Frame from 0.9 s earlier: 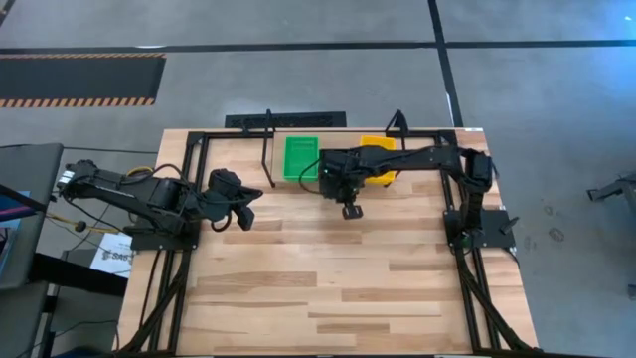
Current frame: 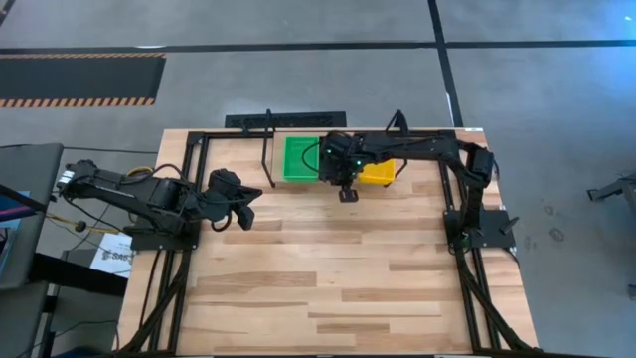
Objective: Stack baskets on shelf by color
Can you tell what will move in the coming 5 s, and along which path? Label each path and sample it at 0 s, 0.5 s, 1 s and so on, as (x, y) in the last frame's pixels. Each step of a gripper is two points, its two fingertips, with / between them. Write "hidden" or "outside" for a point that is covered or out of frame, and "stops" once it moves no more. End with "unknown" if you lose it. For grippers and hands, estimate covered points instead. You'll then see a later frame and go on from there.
robot's left gripper: (259, 193)/(259, 193) (259, 193)/(259, 193) (259, 193)/(259, 193) (259, 192)/(259, 192) (259, 192)/(259, 192) (257, 194)/(257, 194) (235, 203)/(235, 203) (241, 220)/(241, 220) (242, 221)/(242, 221) (242, 216)/(242, 216) (244, 208)/(244, 208)
robot's right gripper: (331, 186)/(331, 186) (345, 164)/(345, 164) (359, 146)/(359, 146) (365, 154)/(365, 154) (359, 154)/(359, 154) (372, 136)/(372, 136) (445, 175)/(445, 175) (412, 211)/(412, 211) (396, 222)/(396, 222) (394, 218)/(393, 216) (393, 212)/(393, 209)

